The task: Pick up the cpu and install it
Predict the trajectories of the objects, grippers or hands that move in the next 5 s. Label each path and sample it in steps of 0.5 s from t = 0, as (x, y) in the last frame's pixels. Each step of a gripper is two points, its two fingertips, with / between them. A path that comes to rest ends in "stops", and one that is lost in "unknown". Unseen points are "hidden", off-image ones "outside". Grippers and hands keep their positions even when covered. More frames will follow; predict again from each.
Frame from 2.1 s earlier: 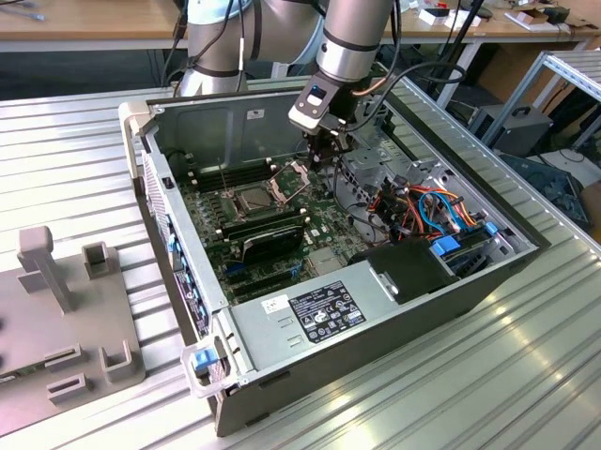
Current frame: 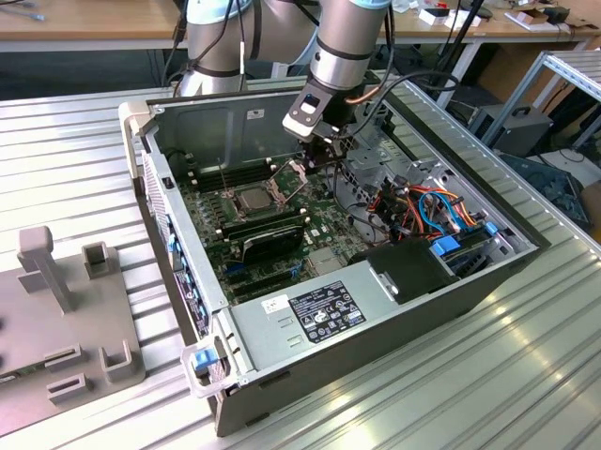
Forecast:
metal CPU socket load plate: (287, 181) (287, 180) (286, 180) (285, 179) (281, 179) (274, 182) (255, 194) stops
gripper: (309, 171)/(309, 171) (305, 172)/(305, 171) (305, 172)/(305, 171) (303, 172)/(303, 172) (295, 174)/(295, 174) (287, 176)/(287, 176) (283, 177)/(282, 177) (282, 177)/(282, 177) (281, 177)/(281, 177) (274, 179)/(274, 179) (264, 181)/(264, 181)

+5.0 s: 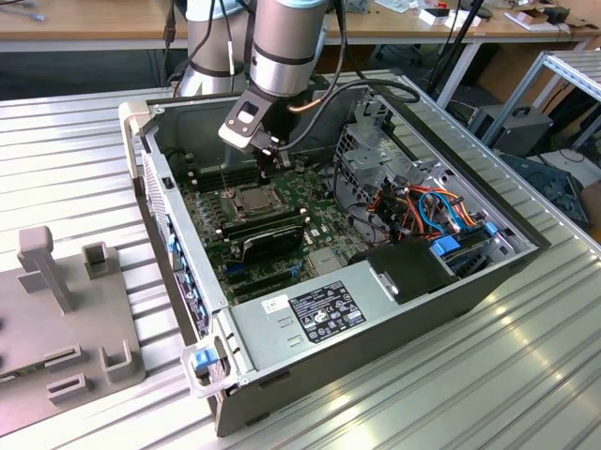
gripper: (264, 181)/(264, 181) (251, 186)/(251, 185) (247, 187)/(247, 187) (246, 188)/(246, 187) (246, 188)/(246, 188) (245, 190)/(245, 190) (245, 190)/(245, 190) (245, 190)/(245, 190) (245, 191)/(244, 191) (244, 194)/(244, 193) (241, 195)/(241, 195)

